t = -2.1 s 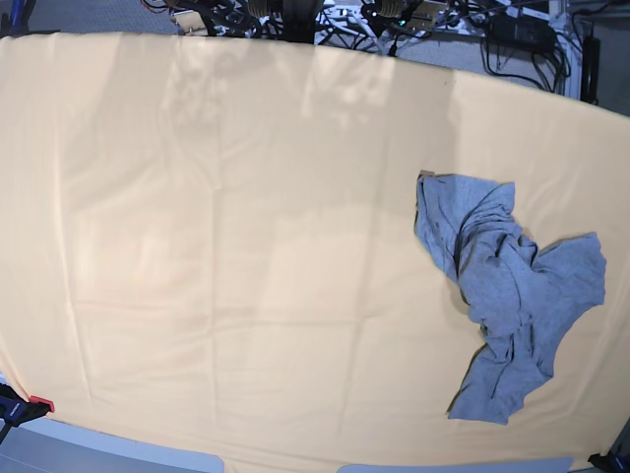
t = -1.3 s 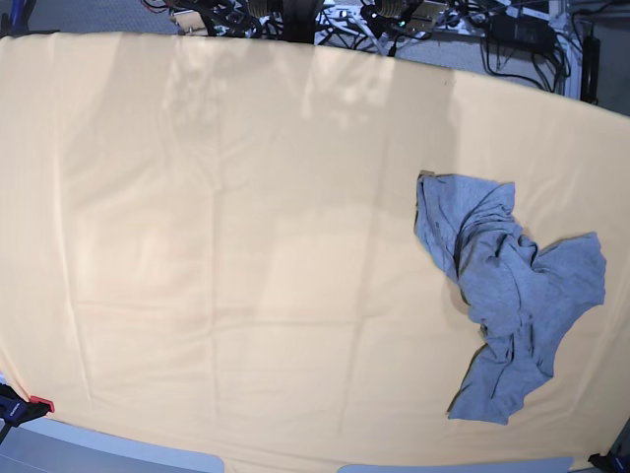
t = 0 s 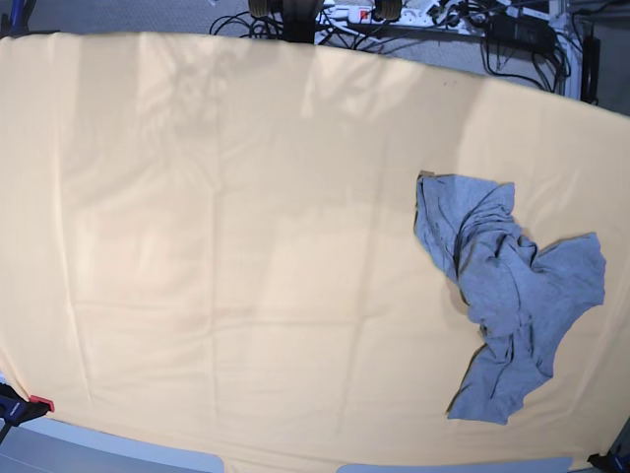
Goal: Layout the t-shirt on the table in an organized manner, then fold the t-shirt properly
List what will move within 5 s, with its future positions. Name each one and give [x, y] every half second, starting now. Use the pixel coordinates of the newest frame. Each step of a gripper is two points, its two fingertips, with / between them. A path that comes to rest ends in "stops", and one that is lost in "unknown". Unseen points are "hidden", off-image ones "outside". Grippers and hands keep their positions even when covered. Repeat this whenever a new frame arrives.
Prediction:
grey-blue t-shirt: [508, 287] [508, 287] [508, 287] [508, 287] [508, 287] [508, 287] [508, 290] [502, 261] [505, 238] [510, 216] [504, 212]
robot's left gripper: outside outside outside [473, 70]/[473, 69] [473, 176]/[473, 176] [474, 199]/[460, 189] [473, 214]/[462, 208] [419, 150]/[418, 147] [482, 107]/[481, 103] [516, 93]/[515, 90] [466, 98]/[465, 95]
robot's right gripper: outside outside outside [149, 7]/[148, 8] [130, 72]/[129, 73] [130, 72]/[129, 72] [131, 70]/[129, 71] [131, 71]/[129, 71] stops

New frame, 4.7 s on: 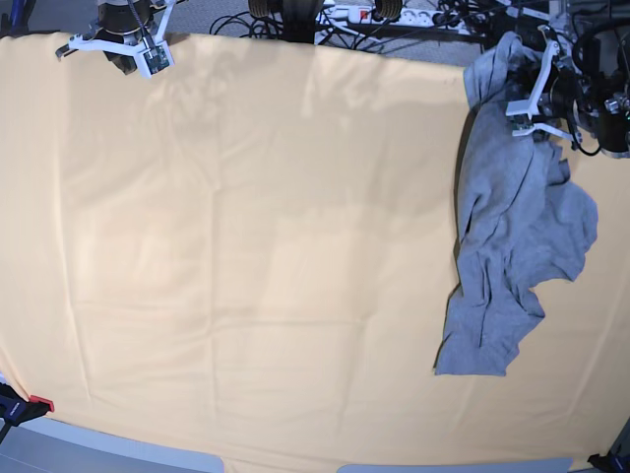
grey-blue t-shirt: [514, 210] [497, 213] [455, 207] [416, 203] [389, 202] [382, 200] [382, 200] [382, 200] [382, 200] [381, 201] [383, 205]
robot's left gripper: [524, 77]/[523, 73] [427, 133]/[426, 129] [349, 148]/[347, 144] [257, 133]/[256, 129] [249, 160]/[234, 116] [341, 219]/[318, 179] [492, 193]/[463, 174] [515, 177]/[483, 175] [501, 168]/[467, 170] [465, 168]/[464, 168] [479, 246]/[477, 244]

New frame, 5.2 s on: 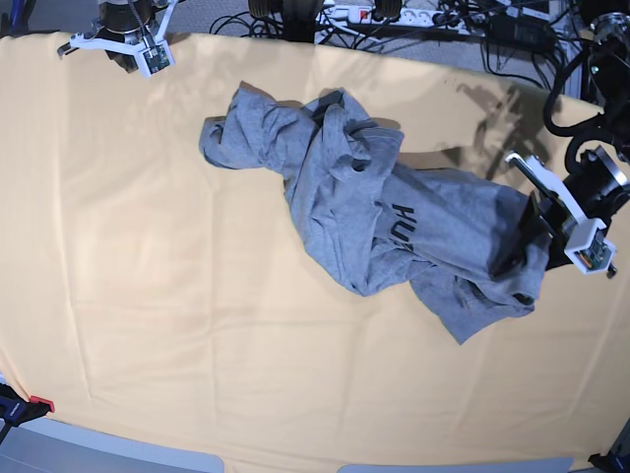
grey-blue t-shirt: [384, 207] [432, 217] [472, 229] [493, 242] [513, 255] [458, 246] [382, 225] [313, 187] [300, 168] stops
robot's left gripper: [499, 273]/[497, 271] [575, 307]/[573, 306] [604, 330]/[601, 330] outside [503, 310]/[502, 307] [355, 220]/[355, 217] [224, 230]/[223, 228] [124, 183]/[123, 181] [127, 176]/[119, 130] [176, 281]/[156, 238] [259, 267]/[246, 226]
robot's right gripper: [134, 71]/[133, 71] [134, 71]/[133, 71] [135, 72]/[133, 73] [132, 77]/[131, 77] [132, 80]/[130, 80] [131, 80]/[130, 80] [130, 79]/[128, 80] [131, 79]/[129, 80] [131, 79]/[129, 80] [129, 80]/[128, 81] [132, 82]/[126, 84]

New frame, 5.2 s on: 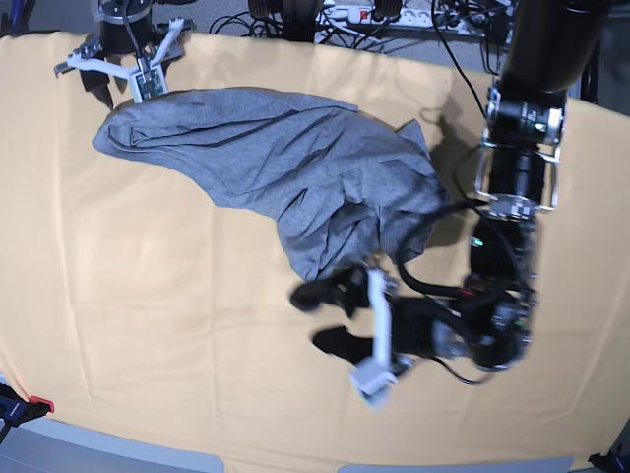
grey-blue t-shirt: [300, 167] [300, 167] [300, 167] [300, 167] [300, 167] [298, 168] [279, 180] [239, 200] [222, 207] stops
robot's left gripper: [310, 328]/[292, 289] [448, 354]/[426, 323] [530, 346]/[505, 319] [558, 343]/[533, 316] [559, 341]/[534, 314] [559, 341]/[534, 314] [562, 340]/[537, 314] [563, 340]/[538, 313] [566, 339]/[541, 313] [575, 338]/[549, 313] [577, 338]/[550, 313]
robot's right gripper: [152, 95]/[115, 107] [159, 147]/[120, 163] [209, 184]/[173, 211] [228, 196]/[202, 222] [242, 182]/[223, 206] [242, 191]/[235, 200] [198, 262]/[196, 264] [61, 312]/[58, 312] [53, 294]/[28, 291] [125, 266]/[100, 282] [151, 242]/[121, 255]

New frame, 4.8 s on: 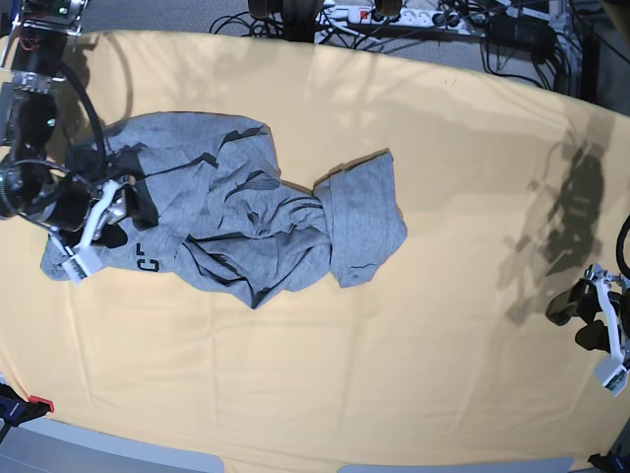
grey-blue t-shirt: [223, 207] [223, 207] [222, 208] [219, 210] [211, 216] [202, 225] [202, 226] [202, 226] [202, 225] [201, 223] [195, 215]
robot's right gripper: [155, 228]/[129, 246] [144, 238]/[113, 249] [134, 257]/[132, 258] [128, 280]/[126, 281] [138, 325]/[136, 326] [102, 358]/[76, 354] [161, 338]/[135, 353] [184, 187]/[164, 211] [177, 120]/[148, 147] [165, 128]/[159, 133] [142, 100]/[139, 103]

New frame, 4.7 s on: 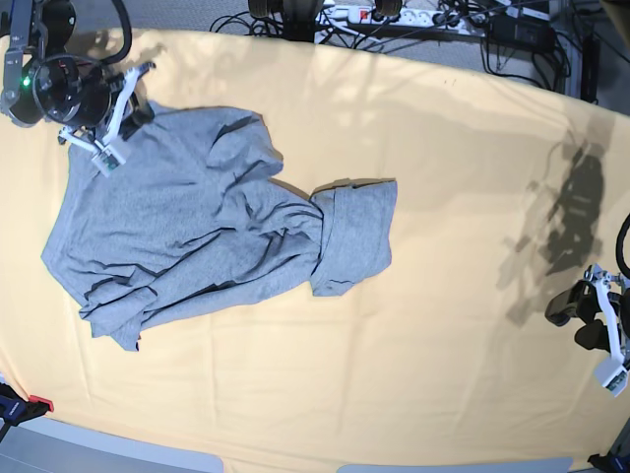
grey-blue t-shirt: [201, 222] [191, 210] [182, 199] stops
robot's left gripper: [577, 337]/[550, 313] [577, 336]/[551, 312] [593, 334]/[567, 310] [583, 331]/[560, 305] [498, 342]/[481, 303] [340, 234]/[332, 192] [282, 240]/[274, 218] [294, 236]/[287, 218] [297, 219]/[297, 219] [342, 230]/[342, 228] [304, 250]/[291, 215]
robot's right gripper: [157, 117]/[154, 119] [115, 81]/[113, 84] [52, 116]/[49, 118] [31, 135]/[3, 147] [35, 164]/[4, 173] [44, 158]/[13, 167] stops

